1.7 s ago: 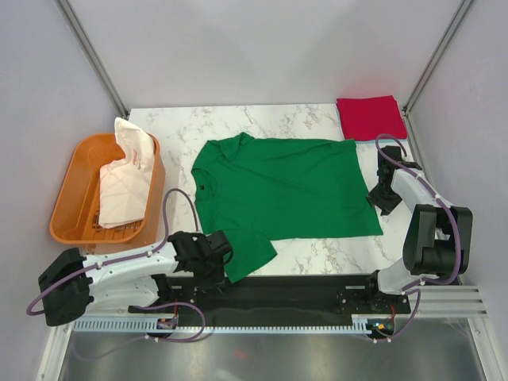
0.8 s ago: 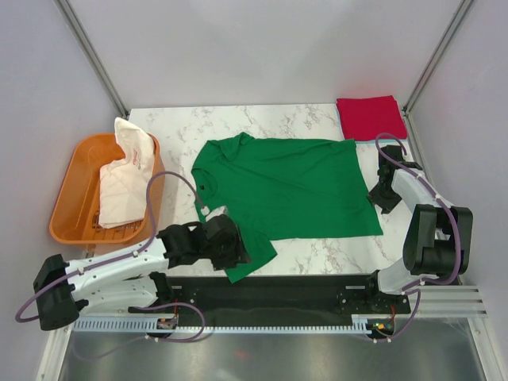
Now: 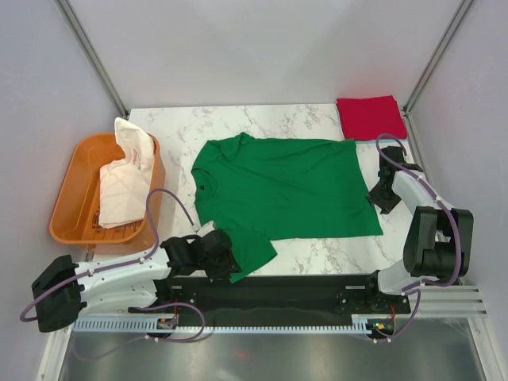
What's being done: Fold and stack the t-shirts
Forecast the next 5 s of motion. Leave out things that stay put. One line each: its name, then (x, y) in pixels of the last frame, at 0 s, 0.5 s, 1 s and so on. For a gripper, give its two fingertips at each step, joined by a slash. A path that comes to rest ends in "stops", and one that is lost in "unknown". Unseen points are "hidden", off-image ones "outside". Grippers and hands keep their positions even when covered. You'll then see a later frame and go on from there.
robot's left gripper: (230, 274)/(240, 269) (231, 278)/(239, 274) (227, 281)/(236, 277) (232, 277)/(240, 273) (235, 267)/(235, 267) (229, 278)/(235, 275) (228, 279)/(235, 275) (226, 279)/(234, 275) (229, 278)/(234, 275) (235, 275)/(235, 275) (229, 275)/(229, 275)

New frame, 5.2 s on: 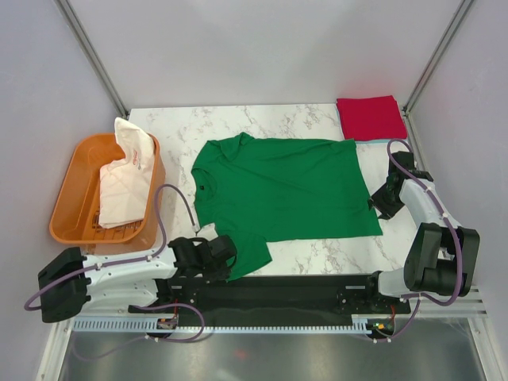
green t-shirt: (278, 194) (278, 193) (280, 191) (281, 190) (284, 189) (287, 189) (286, 190) (286, 191) (288, 190) (286, 191) (283, 196)
robot's left gripper: (228, 275)/(228, 275) (234, 265)/(234, 265) (227, 239)/(227, 239) (221, 227)/(221, 227) (221, 222)/(221, 222) (220, 219)/(220, 219) (223, 223)/(223, 223) (224, 222)/(224, 222) (222, 218)/(222, 218) (209, 217)/(209, 217) (210, 228)/(215, 228)
robot's right gripper: (371, 209)/(379, 217) (371, 213)/(379, 221) (373, 217)/(381, 223) (377, 221)/(383, 227) (382, 225)/(382, 225) (382, 228)/(387, 232) (383, 233)/(389, 238) (384, 238)/(385, 238) (389, 239)/(389, 239) (385, 236)/(385, 236) (382, 235)/(382, 235)

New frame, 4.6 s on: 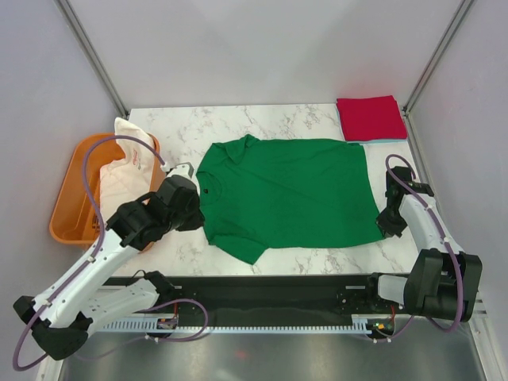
green t-shirt: (284, 195) (283, 196) (282, 197) (282, 198) (282, 198) (282, 198) (282, 197) (283, 195) (285, 193) (284, 184) (284, 180)
robot's left gripper: (203, 217)/(203, 217) (213, 239)/(223, 238) (212, 253)/(224, 251) (207, 254)/(220, 253) (209, 262)/(218, 261) (208, 262)/(215, 261) (212, 259)/(212, 259) (215, 246)/(215, 246) (210, 247)/(210, 247) (212, 211)/(212, 211) (214, 184)/(214, 184)
robot's right gripper: (385, 236)/(385, 236) (382, 234)/(382, 234) (378, 230)/(378, 230) (375, 227)/(375, 227) (373, 226)/(373, 226) (373, 226)/(373, 226) (373, 226)/(373, 226) (379, 229)/(379, 229) (384, 227)/(384, 227) (377, 198)/(377, 198) (372, 182)/(372, 182)

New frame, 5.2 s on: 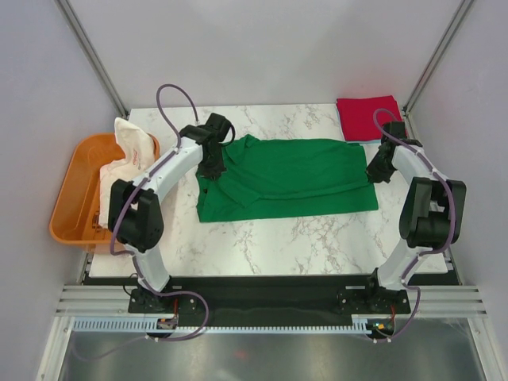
green t-shirt: (284, 179) (285, 178) (285, 177) (285, 175) (285, 175) (285, 175) (293, 178) (296, 179) (298, 182) (300, 186) (295, 187)
robot's left gripper: (214, 179)/(214, 179) (216, 173)/(216, 173) (216, 170)/(216, 170) (218, 170)/(218, 170) (211, 169)/(223, 169) (219, 210)/(232, 211) (201, 216)/(212, 217) (211, 210)/(223, 209) (214, 216)/(214, 216) (210, 218)/(210, 218) (209, 198)/(220, 197)
robot's right gripper: (371, 181)/(371, 181) (372, 182)/(372, 182) (372, 182)/(372, 182) (373, 177)/(373, 177) (377, 184)/(382, 188) (373, 198)/(378, 202) (385, 211)/(389, 214) (386, 216)/(390, 219) (390, 218)/(390, 218) (391, 226)/(391, 226) (379, 197)/(385, 200)

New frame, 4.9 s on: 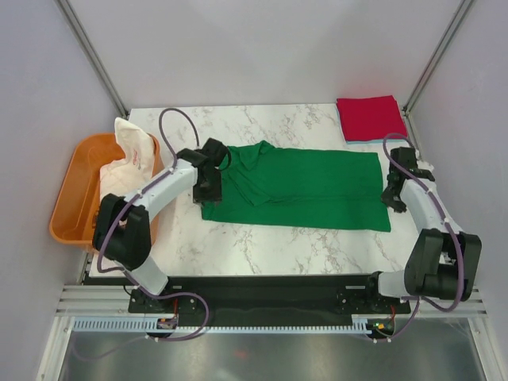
robot's left gripper: (205, 205)/(215, 204) (190, 161)/(198, 155) (176, 149)/(185, 141) (180, 154)/(188, 147) (181, 154)/(189, 146) (182, 157)/(190, 149) (181, 158)/(189, 150) (191, 161)/(202, 154) (225, 194)/(236, 191) (210, 223)/(221, 220) (207, 230)/(217, 226)
robot's right gripper: (388, 206)/(394, 209) (286, 172)/(291, 171) (241, 201)/(246, 197) (245, 197)/(250, 193) (250, 197)/(252, 195) (255, 186)/(255, 186) (271, 176)/(271, 176) (280, 172)/(283, 172) (340, 175)/(345, 177) (380, 221)/(384, 224) (384, 223)/(389, 227)

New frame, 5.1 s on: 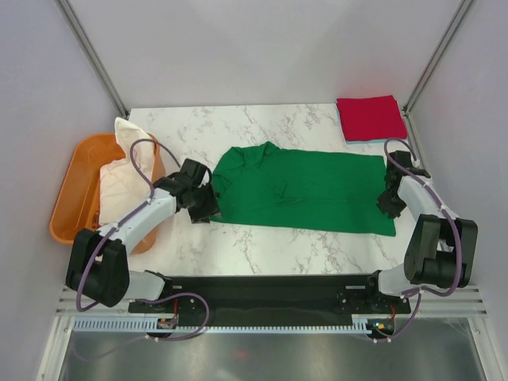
robot's left gripper: (209, 220)/(221, 216) (237, 155)/(248, 152) (242, 156)/(250, 153) (249, 152)/(250, 152) (244, 158)/(248, 155) (245, 159)/(250, 156) (248, 154)/(248, 154) (247, 159)/(247, 159) (235, 142)/(240, 140) (238, 157)/(245, 154) (242, 157)/(245, 156)
robot's right gripper: (384, 213)/(389, 217) (347, 159)/(356, 163) (323, 153)/(332, 156) (287, 153)/(296, 156) (268, 149)/(277, 152) (266, 149)/(273, 151) (266, 144)/(267, 144) (265, 138)/(265, 138) (266, 139)/(269, 139) (273, 128)/(277, 128) (281, 131)/(285, 132)

